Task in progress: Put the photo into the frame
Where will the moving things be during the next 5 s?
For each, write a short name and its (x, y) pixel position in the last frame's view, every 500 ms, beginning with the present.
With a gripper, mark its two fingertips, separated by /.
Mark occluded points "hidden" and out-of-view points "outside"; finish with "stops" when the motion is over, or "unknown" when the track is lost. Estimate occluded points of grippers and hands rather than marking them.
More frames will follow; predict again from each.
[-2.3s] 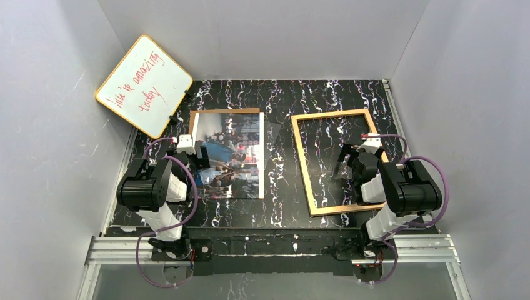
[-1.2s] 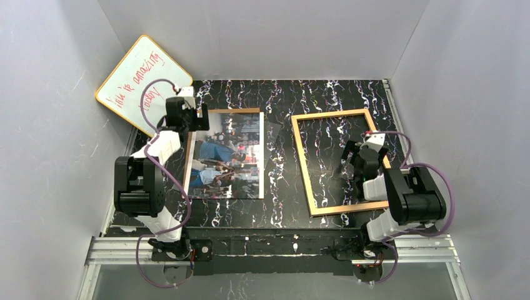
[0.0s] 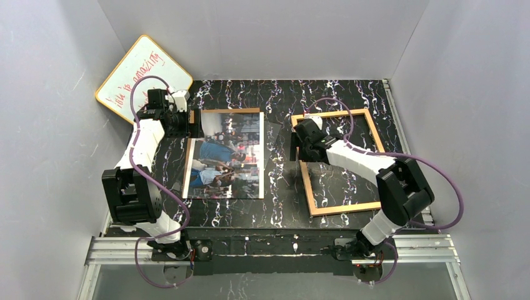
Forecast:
wooden picture frame: (340, 162) (340, 164) (328, 157) (297, 138) (289, 138) (284, 137) (290, 135) (300, 134) (310, 133) (321, 134) (312, 137)
robot's left gripper: (182, 135)/(204, 135) (184, 138)/(205, 139) (191, 142)/(212, 144) (205, 143)/(226, 145) (221, 123)/(242, 126) (237, 118)/(259, 121) (254, 104)/(277, 110) (257, 101)/(280, 109) (260, 111)/(281, 120) (244, 131)/(264, 142) (222, 132)/(244, 141)
robot's right gripper: (295, 157)/(314, 158) (301, 166)/(311, 166) (294, 159)/(298, 159) (263, 127)/(267, 128) (254, 118)/(256, 120) (266, 110)/(267, 114) (275, 108)/(287, 118) (292, 109)/(305, 111) (318, 112)/(324, 112) (340, 113)/(345, 114) (326, 106)/(329, 108)

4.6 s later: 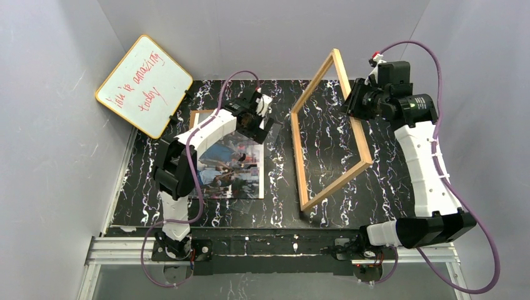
wooden picture frame: (324, 134) (308, 138) (300, 140) (301, 143) (301, 150) (300, 153) (298, 155) (299, 156) (303, 155) (311, 154) (320, 153)
robot's left gripper: (240, 130)/(261, 140) (219, 137)/(240, 146) (209, 141)/(229, 152) (205, 140)/(225, 152) (204, 139)/(224, 152) (204, 139)/(224, 152) (205, 140)/(224, 153) (191, 144)/(212, 154) (182, 149)/(204, 157) stops
robot's right gripper: (339, 110)/(344, 112) (321, 112)/(324, 114) (324, 123)/(327, 125) (328, 129)/(332, 131) (336, 156)/(341, 159) (334, 164)/(340, 166) (335, 162)/(346, 165) (254, 134)/(268, 134) (254, 148)/(262, 146) (272, 152)/(277, 151) (280, 151)/(284, 151)

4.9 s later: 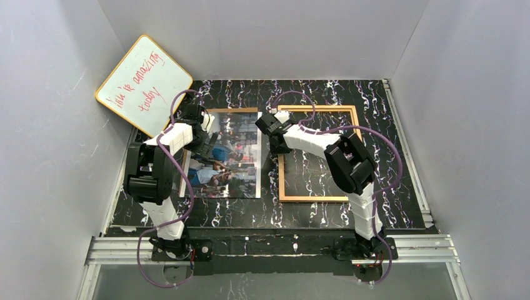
robot's left gripper: (181, 148)/(202, 156) (181, 148)/(202, 156) (181, 148)/(202, 156) (181, 146)/(202, 155) (180, 127)/(202, 135) (182, 145)/(203, 152) (182, 144)/(202, 154) (184, 142)/(203, 154) (185, 141)/(203, 154) (185, 141)/(203, 155) (187, 143)/(207, 155)
robot's right gripper: (280, 151)/(284, 151) (282, 145)/(286, 145) (280, 146)/(284, 147) (269, 144)/(289, 147) (252, 119)/(269, 127) (249, 141)/(267, 150) (254, 147)/(272, 155) (253, 139)/(268, 150) (247, 128)/(258, 140) (248, 135)/(253, 140) (257, 136)/(257, 136)

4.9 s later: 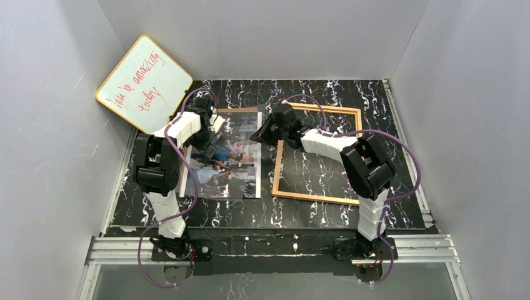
wooden picture frame: (320, 153) (320, 153) (320, 153) (320, 153) (317, 155) (307, 156) stops
clear plastic sheet: (224, 151) (302, 128) (335, 128) (335, 130) (330, 132) (320, 130) (313, 122) (297, 93) (293, 123) (294, 153) (293, 153)
colour photo print: (224, 155) (224, 155) (224, 155) (224, 155) (224, 155) (214, 155) (210, 155) stops
brown backing board: (221, 151) (221, 151) (221, 151) (221, 151) (221, 151) (216, 151) (212, 151) stops
robot's left gripper: (187, 147)/(206, 159) (208, 125)/(228, 137) (257, 136)/(275, 148) (267, 142)/(281, 149) (266, 146)/(278, 154) (255, 151)/(267, 160) (251, 138)/(269, 149) (199, 102)/(222, 104) (189, 129)/(212, 132) (208, 144)/(227, 158) (213, 142)/(230, 158)
robot's right gripper: (253, 137)/(253, 137) (326, 108)/(326, 108) (360, 107)/(360, 107) (359, 114)/(359, 114) (354, 115)/(354, 115) (346, 116)/(346, 116) (335, 103)/(335, 103) (317, 88)/(317, 88) (309, 126)/(309, 126) (317, 144)/(317, 144) (321, 144)/(321, 144)

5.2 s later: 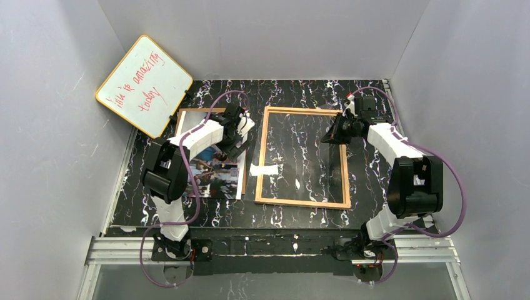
robot's left gripper: (214, 142)/(230, 158) (214, 140)/(231, 157) (214, 140)/(230, 157) (214, 140)/(230, 157) (214, 140)/(230, 157) (214, 140)/(230, 157) (214, 140)/(231, 157) (229, 138)/(245, 155) (235, 142)/(250, 159) (237, 143)/(252, 160) (239, 144)/(254, 161)
robot's right gripper: (322, 140)/(322, 140) (324, 141)/(324, 141) (326, 135)/(326, 135) (327, 134)/(327, 134) (329, 135)/(329, 135) (330, 134)/(330, 134) (328, 132)/(328, 132) stops

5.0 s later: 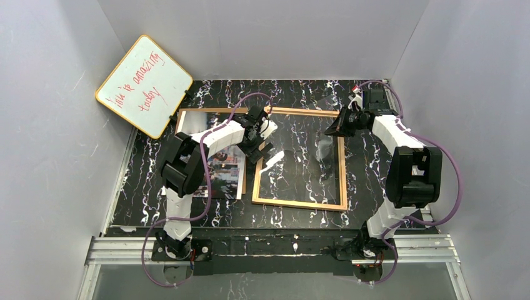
robot's right gripper: (325, 133)/(325, 133) (325, 134)/(325, 134) (325, 131)/(331, 134) (328, 135)/(338, 140) (331, 135)/(345, 142) (333, 138)/(339, 140) (337, 148)/(339, 149) (337, 154)/(338, 155) (333, 141)/(335, 142) (311, 130)/(314, 132) (305, 121)/(307, 123)

